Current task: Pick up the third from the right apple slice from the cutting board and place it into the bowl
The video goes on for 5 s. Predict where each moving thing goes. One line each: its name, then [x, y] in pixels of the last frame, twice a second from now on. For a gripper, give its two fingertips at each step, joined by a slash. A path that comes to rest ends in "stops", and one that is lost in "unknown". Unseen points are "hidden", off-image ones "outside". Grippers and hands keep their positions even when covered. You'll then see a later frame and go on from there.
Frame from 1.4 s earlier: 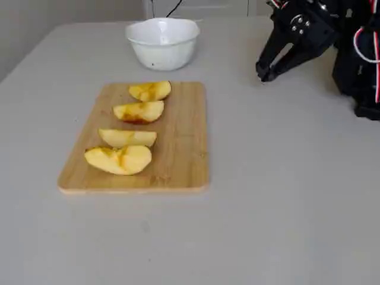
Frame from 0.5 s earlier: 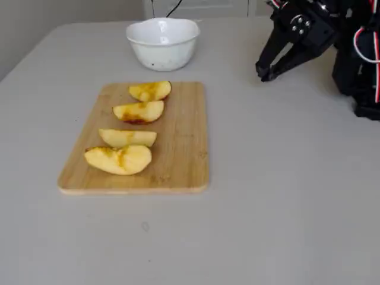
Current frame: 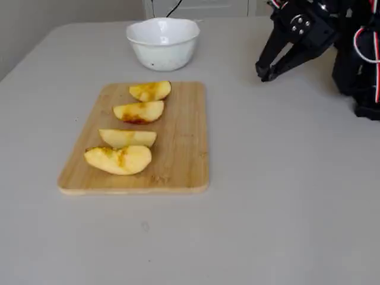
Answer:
thin pale apple slice: [128, 138] [128, 138] [128, 138] [128, 138] [128, 138] [128, 138] [127, 134] [125, 123] [124, 113] hidden hidden
black robot gripper: [259, 75]/[264, 80] [246, 62]/[255, 66] [233, 48]/[246, 52] [219, 35]/[236, 37] [156, 83]/[186, 75] [112, 122]/[149, 106] [104, 135]/[140, 118] [109, 130]/[139, 116] [115, 126]/[138, 113] outside outside

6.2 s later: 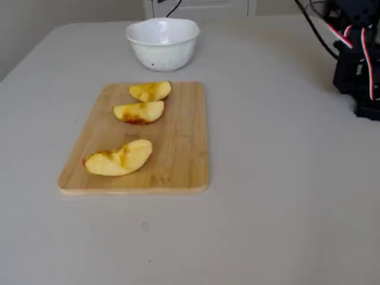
black robot gripper: outside outside outside outside [261, 73]/[266, 78] [262, 78]/[267, 83] [264, 82]/[269, 87] stops

